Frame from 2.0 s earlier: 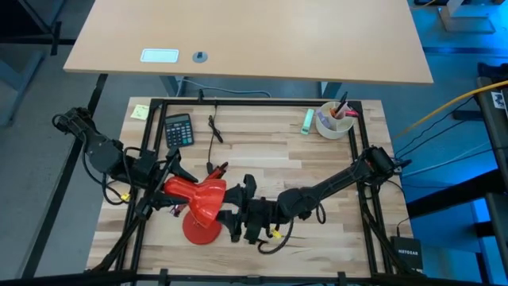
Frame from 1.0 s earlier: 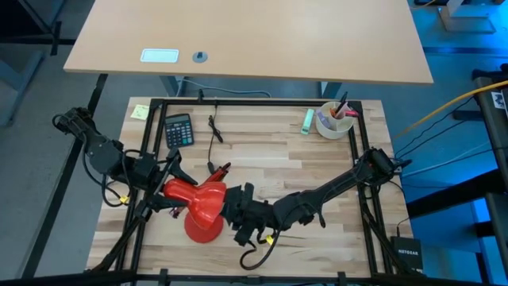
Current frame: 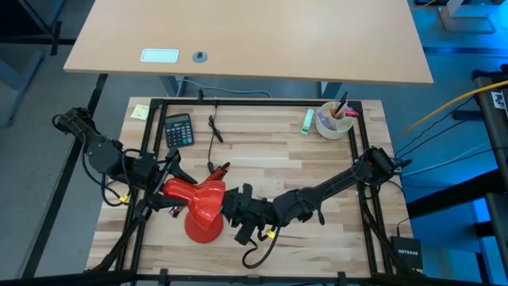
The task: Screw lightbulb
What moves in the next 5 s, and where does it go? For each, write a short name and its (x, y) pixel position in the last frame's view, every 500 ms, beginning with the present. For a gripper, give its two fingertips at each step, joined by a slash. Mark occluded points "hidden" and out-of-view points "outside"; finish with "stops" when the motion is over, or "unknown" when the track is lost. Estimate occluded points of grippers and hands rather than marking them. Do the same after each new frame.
robot's right gripper: (206, 203)/(207, 197) (205, 208)/(208, 192) (204, 212)/(208, 192) (212, 213)/(221, 186) (242, 216)/(247, 191) (244, 222)/(248, 200) (237, 228)/(240, 206) (244, 210)/(247, 187) (234, 216)/(231, 197) (225, 211)/(223, 193) (219, 206)/(216, 192)

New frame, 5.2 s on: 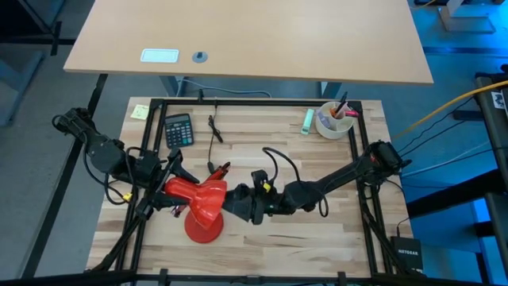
robot's right gripper: (218, 203)/(215, 195) (214, 204)/(212, 195) (213, 205)/(212, 196) (213, 204)/(212, 198) (212, 203)/(212, 196) (204, 210)/(203, 200) (204, 210)/(200, 202) (205, 217)/(204, 204) (206, 209)/(206, 198) stops

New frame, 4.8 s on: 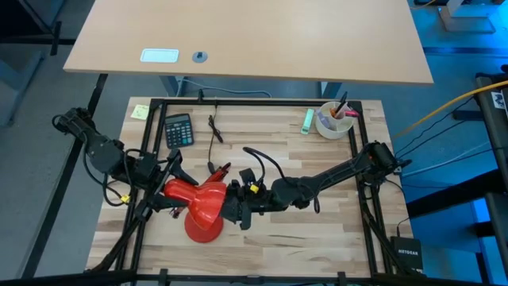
robot's right gripper: (205, 206)/(205, 197) (205, 211)/(205, 195) (205, 209)/(206, 189) (208, 204)/(212, 185) (212, 191)/(212, 184) (210, 197)/(213, 185) (221, 207)/(231, 187) (226, 211)/(226, 191) (228, 202)/(222, 196) (222, 202)/(218, 196) (216, 203)/(214, 196)

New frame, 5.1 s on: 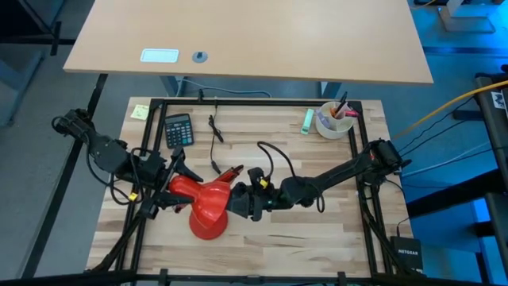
robot's right gripper: (216, 202)/(214, 195) (212, 201)/(210, 195) (211, 206)/(209, 199) (210, 207)/(210, 194) (213, 197)/(218, 181) (220, 187)/(222, 177) (215, 201)/(222, 180) (237, 204)/(243, 179) (234, 193)/(234, 180) (229, 195)/(226, 185) (222, 199)/(219, 190)

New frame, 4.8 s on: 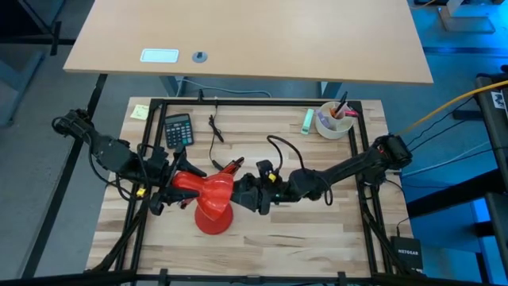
white lightbulb: hidden hidden hidden hidden hidden hidden (223, 191) (242, 195) (262, 199) (271, 190) (273, 183)
robot's right gripper: (225, 195)/(223, 186) (221, 195)/(217, 187) (220, 195)/(217, 189) (219, 196)/(218, 188) (219, 200)/(218, 183) (219, 198)/(221, 182) (224, 194)/(226, 185) (241, 203)/(247, 190) (262, 206)/(271, 193) (268, 197)/(274, 186) (274, 189)/(283, 178)

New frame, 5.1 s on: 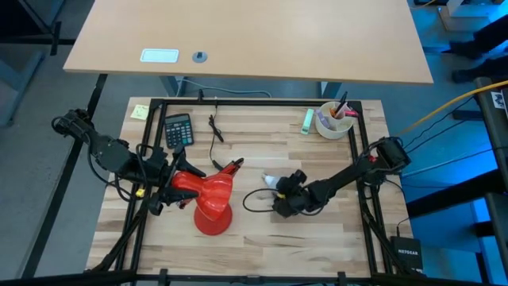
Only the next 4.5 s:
robot's left gripper: (203, 177)/(197, 195) (199, 170)/(188, 193) (174, 136)/(166, 160) (168, 132)/(168, 139) (178, 146)/(178, 146) (187, 148)/(187, 148) (188, 157)/(188, 157) (194, 161)/(194, 161) stops
robot's right gripper: (274, 192)/(283, 179) (276, 194)/(285, 179) (277, 190)/(285, 172) (294, 155)/(300, 142) (304, 158)/(304, 158) (302, 163)/(302, 162) (312, 157)/(312, 157) stops

